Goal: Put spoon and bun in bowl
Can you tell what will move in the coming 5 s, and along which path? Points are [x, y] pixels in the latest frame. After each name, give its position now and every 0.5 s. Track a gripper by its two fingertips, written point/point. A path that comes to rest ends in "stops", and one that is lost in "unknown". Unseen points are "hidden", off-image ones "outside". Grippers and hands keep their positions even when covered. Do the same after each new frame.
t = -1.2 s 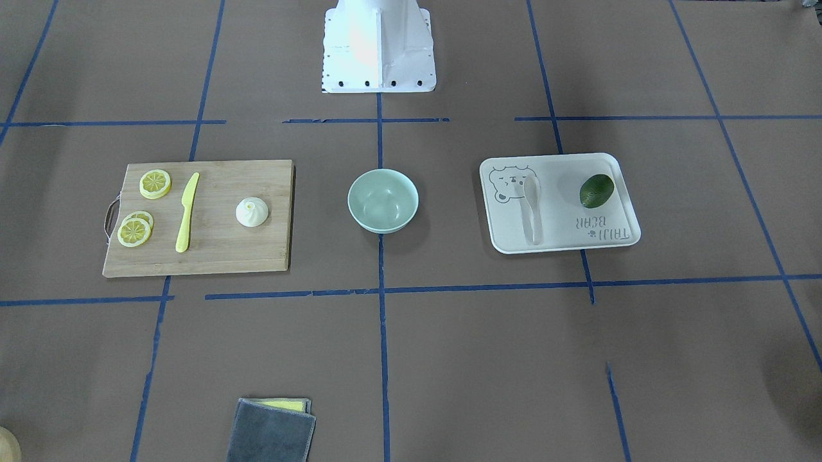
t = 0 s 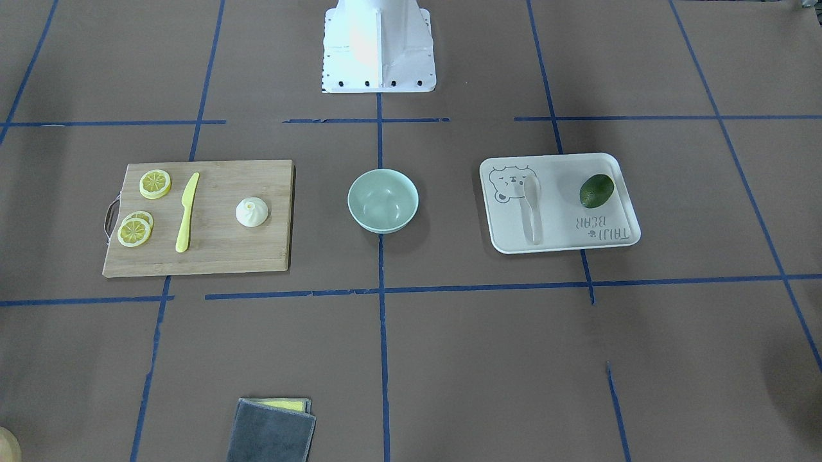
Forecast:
white spoon: [532, 208] [532, 208] [532, 208] [532, 208] [532, 208] [531, 208] [531, 208] [495, 209] [439, 211] [390, 213] [390, 215]
robot's left gripper: outside outside/[803, 159] [710, 198]/[664, 169] [638, 227]/[591, 212] [573, 222]/[532, 215] [548, 219]/[519, 214] [541, 220]/[521, 217] [518, 217]/[515, 217] [453, 213]/[451, 213] [383, 206]/[380, 207] [400, 200]/[378, 203]

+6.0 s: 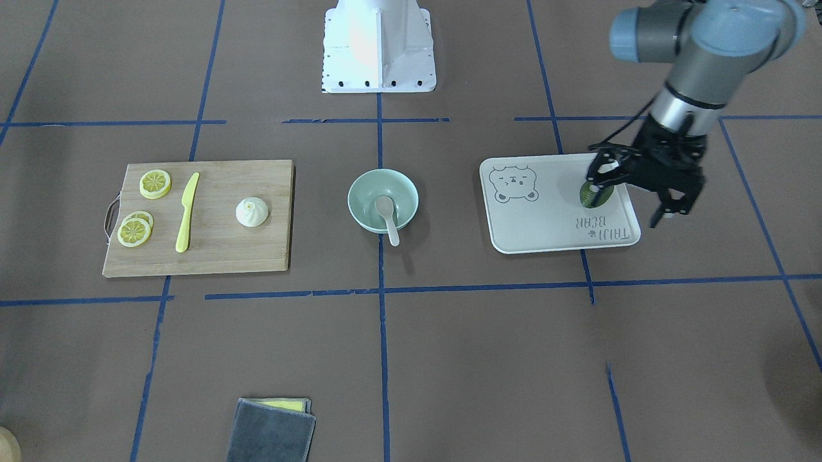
white bun: [252, 212] [252, 212] [252, 212] [252, 212] [252, 212] [257, 211] [289, 206] [343, 198] [374, 194] stops
robot's left gripper: [650, 224]/[597, 204] outside/[792, 183] outside stops
robot's right gripper: outside outside [81, 199]/[22, 217] [220, 200]/[169, 213] [262, 207]/[224, 214] [252, 210]/[246, 211] [280, 205]/[277, 205] [354, 198]/[352, 198] [379, 191]/[375, 191] [389, 183]/[348, 186] [335, 195]/[282, 205]

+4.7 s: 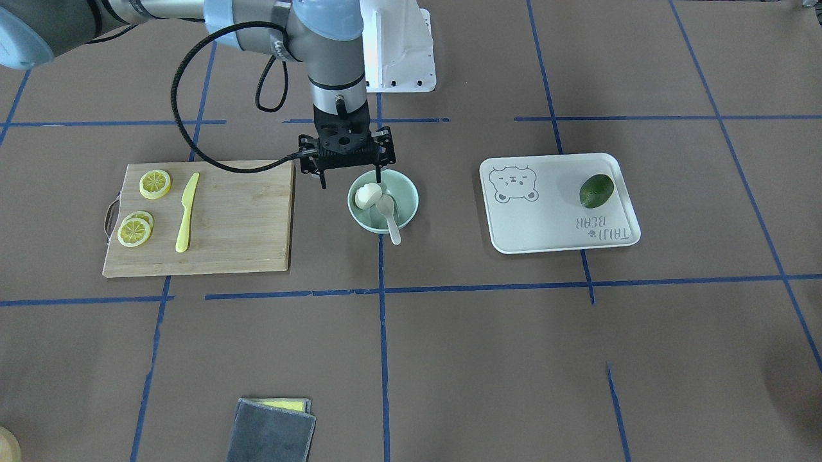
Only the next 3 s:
robot's right gripper: [376, 182]/[326, 188] [286, 208]/[230, 223] [114, 225]/[49, 250] outside outside outside outside

